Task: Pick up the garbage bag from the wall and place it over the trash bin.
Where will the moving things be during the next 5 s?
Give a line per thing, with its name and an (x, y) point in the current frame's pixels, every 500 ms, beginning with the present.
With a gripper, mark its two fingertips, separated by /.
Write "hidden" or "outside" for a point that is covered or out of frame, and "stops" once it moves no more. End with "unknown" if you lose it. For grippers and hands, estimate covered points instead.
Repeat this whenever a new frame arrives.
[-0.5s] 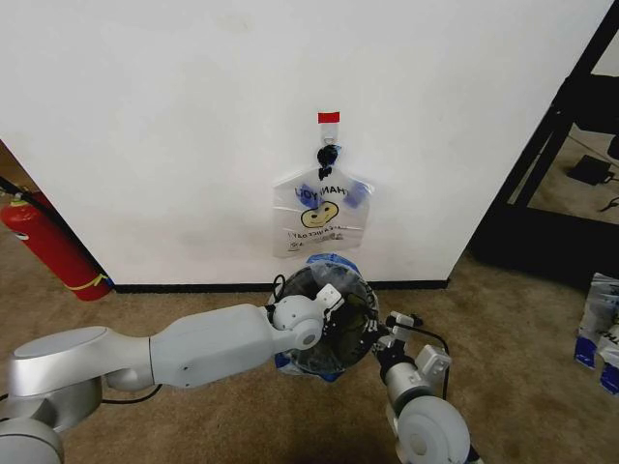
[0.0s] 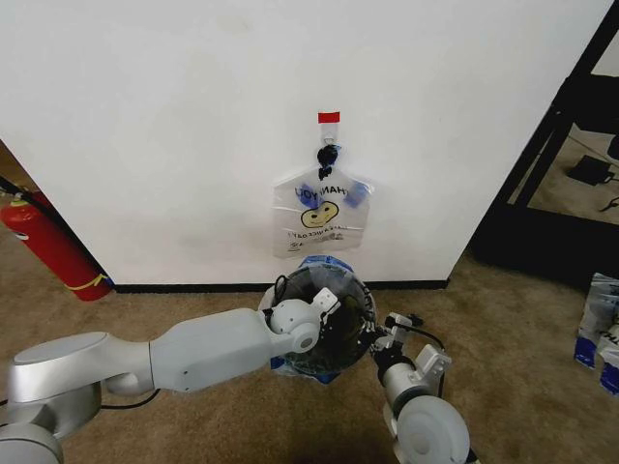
red trash bin: (319, 323) (326, 322) (332, 321) (339, 320) (326, 333) (314, 346) (305, 347) (297, 348) stops
translucent smiley garbage bag with blue handles: (318, 320) (326, 319) (333, 319) (340, 318) (327, 331) (313, 343) (304, 344) (294, 343) stops
robot's left gripper: (323, 320)/(323, 320) (319, 314)/(320, 314) (345, 304)/(345, 304) (310, 292)/(310, 292) (246, 286)/(265, 289) (207, 289)/(244, 289) (212, 289)/(250, 289) (211, 285)/(250, 285) (193, 288)/(233, 285) (162, 291)/(209, 290) (151, 293)/(200, 292)
robot's right gripper: (363, 310)/(362, 310) (368, 309)/(368, 309) (374, 309)/(374, 309) (380, 325)/(380, 325) (369, 333)/(369, 333) (355, 341)/(355, 341) (357, 343)/(348, 337) (381, 330)/(354, 317) (442, 291)/(402, 284) (502, 325)/(446, 321) (502, 321)/(444, 317)

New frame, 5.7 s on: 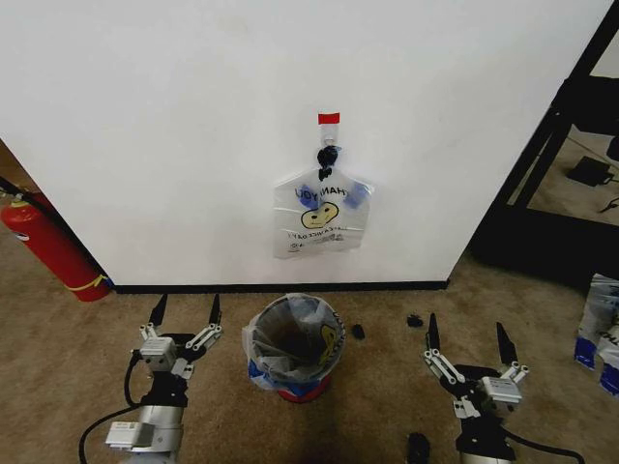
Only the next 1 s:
robot's right gripper: (495, 324)/(437, 318) (510, 327)/(449, 318) unknown

